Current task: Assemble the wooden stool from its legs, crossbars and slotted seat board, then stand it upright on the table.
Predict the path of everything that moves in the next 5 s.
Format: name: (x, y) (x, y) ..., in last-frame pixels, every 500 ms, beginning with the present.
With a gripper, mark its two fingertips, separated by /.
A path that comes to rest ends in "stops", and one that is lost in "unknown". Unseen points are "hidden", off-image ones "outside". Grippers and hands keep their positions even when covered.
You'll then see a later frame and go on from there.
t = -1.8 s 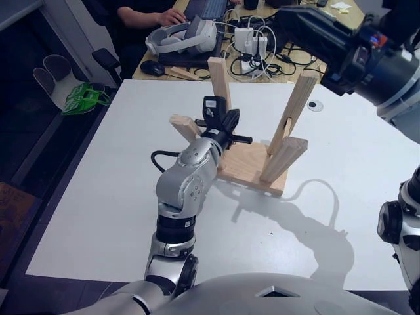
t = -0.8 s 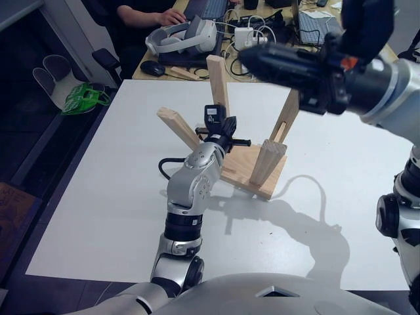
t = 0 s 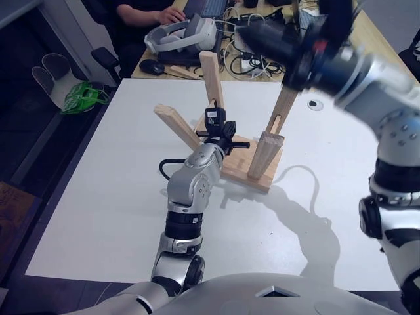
wooden stool: (238, 131) (238, 131) (238, 131) (242, 132) (253, 135) (264, 137) (268, 138) (268, 138) (268, 137) (267, 134) (266, 130)
left gripper: (230, 122)/(234, 122) (232, 123)/(236, 123) (190, 58)/(196, 58) (173, 41)/(179, 42) (192, 96)/(196, 97) (211, 150)/(214, 152) (217, 176)/(219, 178) (216, 182)/(217, 184) (219, 180)/(221, 182) (216, 174)/(217, 176) (213, 167)/(214, 170)
right gripper: (236, 30)/(236, 34) (272, 60)/(272, 63) outside outside outside (319, 165)/(318, 167) (319, 169)/(319, 171) (318, 176)/(317, 178) (310, 176)/(309, 178) stops

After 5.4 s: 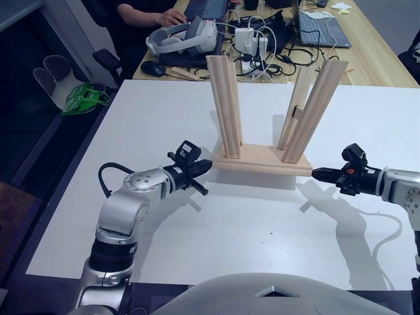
wooden stool: (264, 127) (264, 121) (262, 121) (262, 126) (262, 131) (271, 145) (278, 154) (277, 153) (275, 152) (274, 151) (272, 149)
left gripper: (211, 162)/(212, 165) (207, 152)/(209, 155) (204, 146)/(206, 149) (203, 145)/(205, 147) (201, 143)/(203, 146) (214, 159)/(215, 161) (219, 172)/(220, 174) (210, 172)/(211, 177) (217, 179)/(218, 190) (225, 186)/(226, 203) (230, 186)/(233, 206)
right gripper: (312, 172)/(312, 175) (312, 166)/(311, 169) (310, 161)/(309, 164) (310, 161)/(309, 164) (310, 161)/(309, 164) (321, 175)/(321, 178) (334, 179)/(333, 181) (336, 175)/(335, 180) (330, 172)/(327, 184) (324, 170)/(320, 188) (317, 167)/(312, 190)

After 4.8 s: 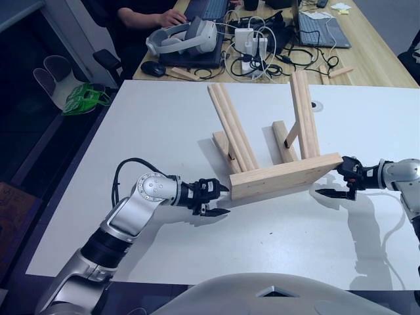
wooden stool: (273, 151) (270, 145) (266, 144) (264, 144) (268, 146) (270, 143) (269, 127) (267, 103) (260, 79) (256, 78) (252, 82)
left gripper: (229, 190)/(230, 211) (230, 179)/(236, 198) (230, 177)/(236, 194) (229, 176)/(235, 190) (229, 177)/(233, 189) (226, 174)/(228, 183) (218, 155)/(221, 163) (208, 118)/(212, 120) (200, 78)/(204, 73) (197, 72)/(200, 62) (188, 72)/(187, 54)
right gripper: (320, 168)/(315, 191) (312, 167)/(307, 188) (309, 164)/(303, 184) (307, 163)/(301, 181) (309, 170)/(305, 183) (311, 170)/(309, 180) (317, 155)/(313, 163) (321, 131)/(316, 133) (318, 102)/(317, 95) (313, 90)/(315, 79) (307, 94)/(308, 82)

